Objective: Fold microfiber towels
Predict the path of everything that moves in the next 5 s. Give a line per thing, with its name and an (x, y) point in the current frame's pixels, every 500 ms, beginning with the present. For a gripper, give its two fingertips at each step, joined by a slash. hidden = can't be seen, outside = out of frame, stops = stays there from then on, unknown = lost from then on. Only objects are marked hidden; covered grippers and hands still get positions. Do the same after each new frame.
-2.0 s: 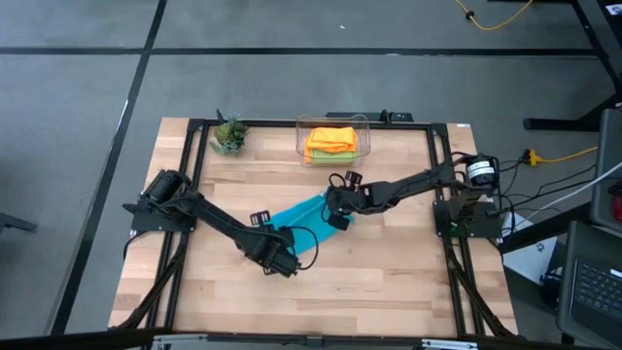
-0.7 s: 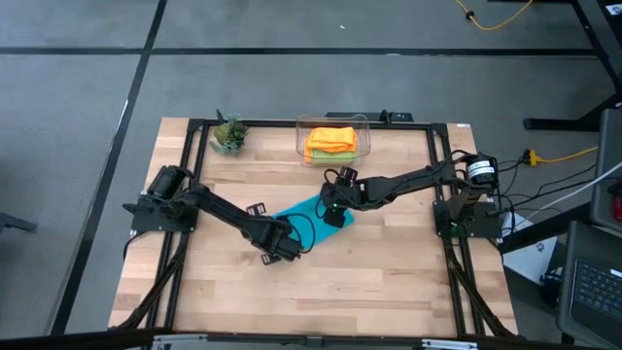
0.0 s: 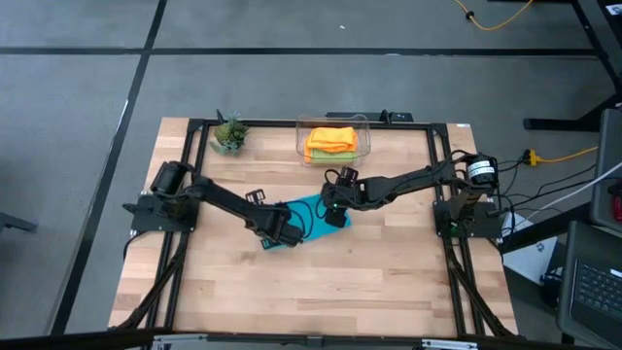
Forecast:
robot's left gripper: (262, 215)/(262, 215) (258, 200)/(262, 207) (262, 190)/(265, 198) (251, 207)/(255, 215) (236, 182)/(242, 190) (247, 206)/(252, 212) (254, 204)/(258, 210) stops
robot's right gripper: (328, 200)/(332, 188) (330, 201)/(334, 188) (330, 201)/(334, 188) (330, 206)/(333, 193) (342, 201)/(345, 188) (359, 206)/(361, 194) (370, 211)/(371, 200) (382, 210)/(383, 198) (345, 202)/(348, 190) (335, 201)/(338, 189) (334, 202)/(336, 194)

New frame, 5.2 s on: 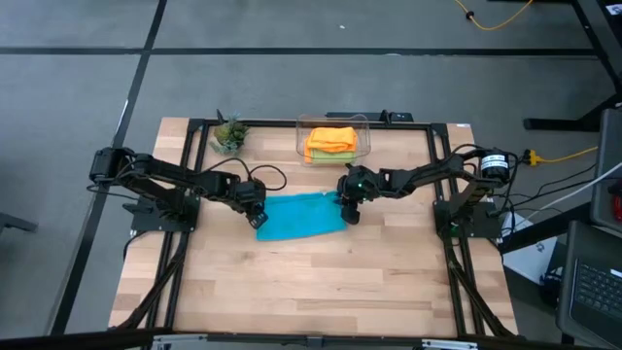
blue microfiber towel: (299, 216) (300, 215) (301, 214) (302, 212) (304, 207) (304, 205) (304, 205) (304, 205) (302, 215) (299, 241) (301, 244)
robot's left gripper: (255, 207)/(260, 213) (256, 208)/(259, 211) (257, 210)/(257, 210) (262, 204)/(262, 204) (261, 195)/(261, 195) (260, 193)/(262, 196) (258, 202)/(261, 207) (253, 214)/(256, 220) stops
robot's right gripper: (334, 203)/(335, 197) (334, 201)/(335, 200) (335, 200)/(335, 200) (336, 192)/(336, 192) (342, 184)/(342, 184) (342, 187)/(344, 182) (328, 200)/(330, 194) (299, 198)/(304, 192) (286, 206)/(291, 200) (294, 256)/(290, 250) (291, 248)/(288, 242)

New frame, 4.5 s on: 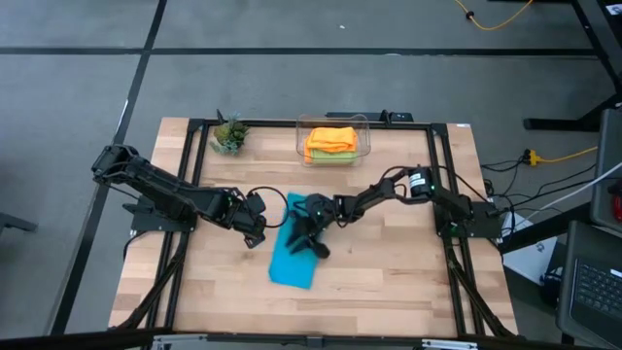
robot's left gripper: (254, 215)/(257, 221) (254, 216)/(258, 221) (257, 212)/(260, 217) (257, 212)/(261, 217) (258, 212)/(261, 217) (268, 225)/(271, 231) (284, 264)/(284, 271) (287, 258)/(287, 273) (291, 273)/(288, 290) (289, 270)/(287, 286) (289, 266)/(287, 282)
robot's right gripper: (294, 256)/(290, 250) (291, 248)/(288, 242) (294, 232)/(298, 225) (295, 236)/(298, 229) (285, 232)/(285, 224) (303, 245)/(301, 236) (323, 273)/(320, 264) (321, 269)/(319, 255) (325, 280)/(318, 262) stops

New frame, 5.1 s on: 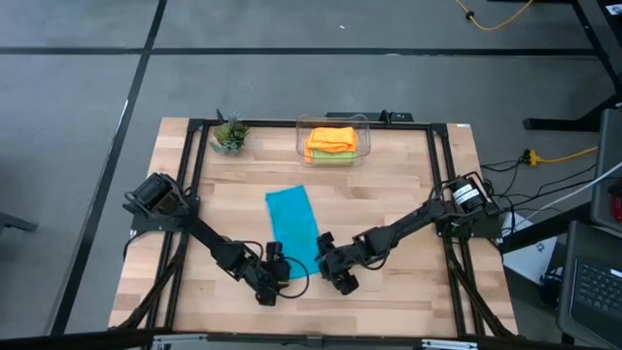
blue microfiber towel: (294, 232) (295, 231) (291, 236) (288, 251) (284, 257) (277, 253) (274, 250) (274, 246) stops
robot's left gripper: (289, 266)/(288, 282) (288, 266)/(288, 274) (288, 278)/(288, 279) (294, 296)/(294, 296) (286, 292)/(286, 292) (270, 270)/(270, 270) (262, 255)/(262, 255) (259, 243)/(260, 249) (254, 233)/(256, 244) (229, 263)/(231, 273) (217, 259)/(219, 266)
robot's right gripper: (324, 277)/(316, 260) (324, 274)/(320, 264) (321, 269)/(321, 268) (324, 279)/(324, 279) (313, 267)/(313, 267) (295, 247)/(295, 246) (285, 232)/(285, 232) (284, 229)/(283, 222) (290, 227)/(287, 215) (300, 260)/(296, 249) (271, 255)/(269, 243)

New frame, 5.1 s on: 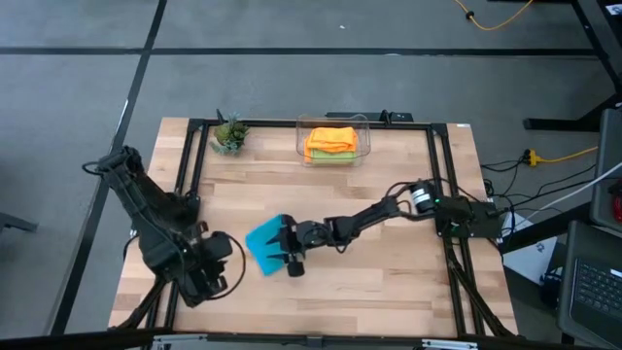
blue microfiber towel: (274, 244) (283, 224) (298, 229) (302, 233) stops
robot's left gripper: (223, 254)/(226, 262) (234, 248)/(237, 256) (256, 251)/(259, 258) (282, 245)/(283, 253) (289, 235)/(290, 242) (293, 237)/(295, 244) (303, 234)/(306, 245) (291, 239)/(294, 252) (285, 242)/(287, 255) (287, 245)/(289, 258) (293, 250)/(293, 264)
robot's right gripper: (268, 257)/(266, 245) (278, 231)/(281, 221) (293, 239)/(294, 231) (313, 244)/(313, 235) (324, 254)/(323, 245) (323, 256)/(322, 238) (323, 257)/(322, 238) (323, 257)/(322, 238) (322, 257)/(321, 239) (321, 266)/(318, 249) (320, 267)/(318, 250)

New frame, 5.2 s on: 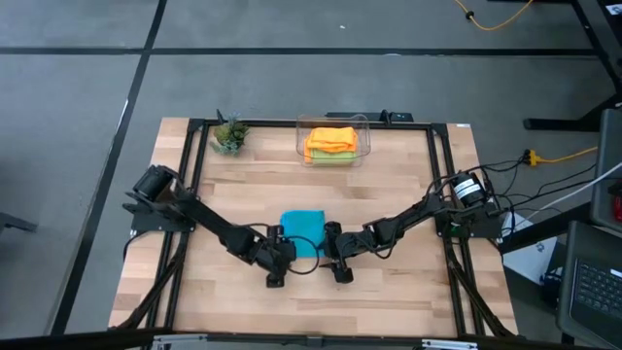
blue microfiber towel: (303, 233) (303, 233) (303, 233) (303, 234) (303, 237) (306, 245) (307, 258) (301, 252) (297, 246) (301, 260) (297, 245)
robot's left gripper: (290, 252)/(291, 266) (295, 250)/(295, 264) (289, 249)/(289, 263) (287, 250)/(288, 260) (288, 256)/(288, 257) (291, 267)/(291, 267) (296, 278)/(296, 278) (291, 272)/(291, 272) (286, 265)/(286, 265) (288, 286)/(288, 286) (289, 272)/(289, 272)
robot's right gripper: (320, 267)/(318, 250) (321, 267)/(318, 250) (321, 267)/(318, 250) (321, 265)/(319, 251) (322, 260)/(321, 255) (323, 264)/(322, 264) (322, 273)/(322, 273) (316, 260)/(316, 260) (312, 251)/(312, 250) (321, 272)/(321, 272) (316, 255)/(316, 254)

